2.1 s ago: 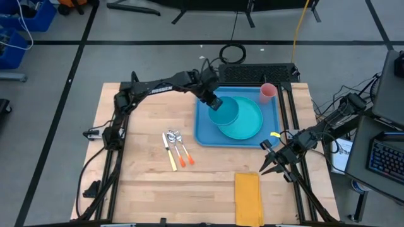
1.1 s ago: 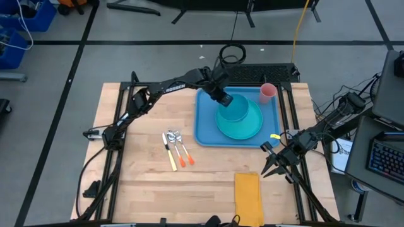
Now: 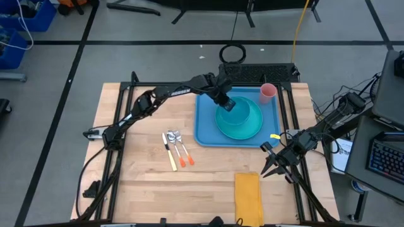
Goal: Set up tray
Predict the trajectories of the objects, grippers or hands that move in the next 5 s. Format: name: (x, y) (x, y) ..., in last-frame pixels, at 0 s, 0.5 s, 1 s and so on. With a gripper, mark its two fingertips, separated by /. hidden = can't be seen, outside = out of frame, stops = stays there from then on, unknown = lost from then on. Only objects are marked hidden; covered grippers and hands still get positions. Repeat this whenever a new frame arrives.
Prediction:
robot's left gripper: (227, 104)/(228, 104) (227, 106)/(227, 106) (230, 104)/(230, 105) (231, 105)/(233, 106) (231, 102)/(232, 104) (229, 104)/(230, 104) (221, 128)/(221, 128) (196, 137)/(196, 138) (183, 156)/(183, 156) (180, 157)/(180, 159) (180, 158)/(179, 159)
robot's right gripper: (265, 175)/(263, 173) (264, 175)/(263, 173) (264, 175)/(262, 173) (263, 174)/(261, 173) (263, 175)/(261, 173) (259, 173)/(258, 171) (249, 168)/(248, 166) (246, 170)/(246, 168) (243, 172)/(242, 170) (245, 175)/(245, 174) (245, 178)/(245, 171)

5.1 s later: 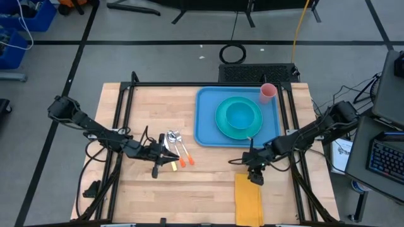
folded yellow napkin: (249, 199) (249, 199) (249, 199) (249, 201) (246, 201) (240, 196) (231, 190) (222, 181) (215, 174) (210, 170) (207, 166)
robot's left gripper: (180, 158)/(179, 159) (180, 158)/(179, 159) (180, 158)/(179, 160) (180, 158)/(179, 160) (180, 157)/(179, 159) (180, 157)/(179, 159) (180, 156)/(180, 158) (180, 155)/(180, 156) (180, 146)/(181, 149) (182, 142)/(184, 150) (191, 142)/(193, 149)
robot's right gripper: (246, 179)/(247, 172) (246, 180)/(247, 173) (245, 182)/(245, 176) (245, 182)/(245, 179) (240, 181)/(239, 180) (233, 173)/(233, 173) (221, 168)/(221, 168) (210, 159)/(210, 159) (208, 153)/(208, 153) (201, 147)/(201, 147) (201, 144)/(201, 144)

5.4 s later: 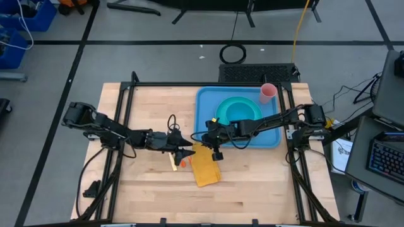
folded yellow napkin: (205, 164) (202, 164) (200, 163) (198, 158) (194, 153) (196, 145) (197, 137) (197, 130) (198, 122) (198, 113) (198, 113)
robot's left gripper: (194, 145)/(196, 152) (194, 142)/(196, 149) (195, 143)/(195, 144) (195, 137)/(195, 137) (195, 131)/(195, 131) (196, 124)/(196, 124) (194, 116)/(194, 116) (195, 109)/(195, 109) (206, 105)/(206, 105) (199, 95)/(199, 95) (199, 96)/(201, 97)
robot's right gripper: (201, 143)/(201, 143) (199, 145)/(199, 145) (199, 145)/(199, 145) (199, 145)/(199, 144) (201, 152)/(200, 145) (208, 151)/(207, 144) (210, 151)/(209, 144) (209, 150)/(209, 143) (210, 145)/(209, 138) (210, 137)/(210, 131) (210, 137)/(210, 131)

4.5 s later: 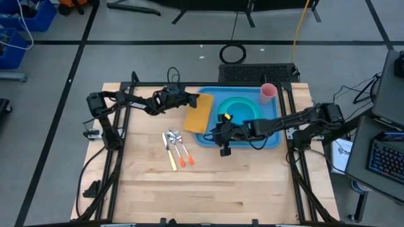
folded yellow napkin: (198, 113) (198, 113) (198, 113) (198, 112) (198, 112) (198, 112) (199, 113) (200, 113) (203, 111) (206, 109) (207, 109)
robot's left gripper: (199, 95)/(199, 95) (199, 96)/(201, 97) (196, 94)/(202, 97) (201, 104)/(204, 112) (189, 120)/(191, 128) (189, 125)/(190, 133) stops
robot's right gripper: (210, 137)/(210, 131) (210, 137)/(210, 131) (209, 137)/(209, 131) (207, 135)/(207, 132) (205, 128)/(205, 128) (199, 125)/(199, 125) (198, 129)/(198, 129) (205, 129)/(205, 129) (211, 126)/(211, 126) (204, 125)/(204, 125) (205, 119)/(205, 119)

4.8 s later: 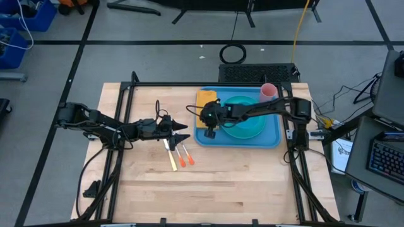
robot's left gripper: (188, 127)/(190, 135) (188, 127)/(190, 135) (188, 127)/(190, 135) (188, 127)/(190, 135) (188, 127)/(190, 136) (188, 127)/(190, 136) (188, 128)/(190, 137) (188, 130)/(190, 139) (187, 134)/(189, 143) stops
robot's right gripper: (203, 120)/(203, 120) (206, 121)/(206, 121) (205, 126)/(205, 126) (205, 129)/(205, 129) (204, 129)/(204, 129) (199, 134)/(199, 130) (218, 137)/(218, 137) (242, 135)/(242, 135) (252, 135)/(252, 135) (252, 134)/(252, 134) (252, 126)/(252, 126)

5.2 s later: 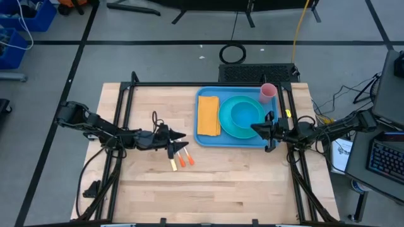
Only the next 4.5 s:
robot's left gripper: (187, 135)/(189, 142) (188, 120)/(191, 121) (187, 106)/(190, 105) (181, 104)/(185, 103) (176, 122)/(179, 121) (181, 131)/(184, 132) (169, 127)/(173, 127) (179, 136)/(179, 136) (185, 138)/(186, 137) (183, 144)/(184, 143)

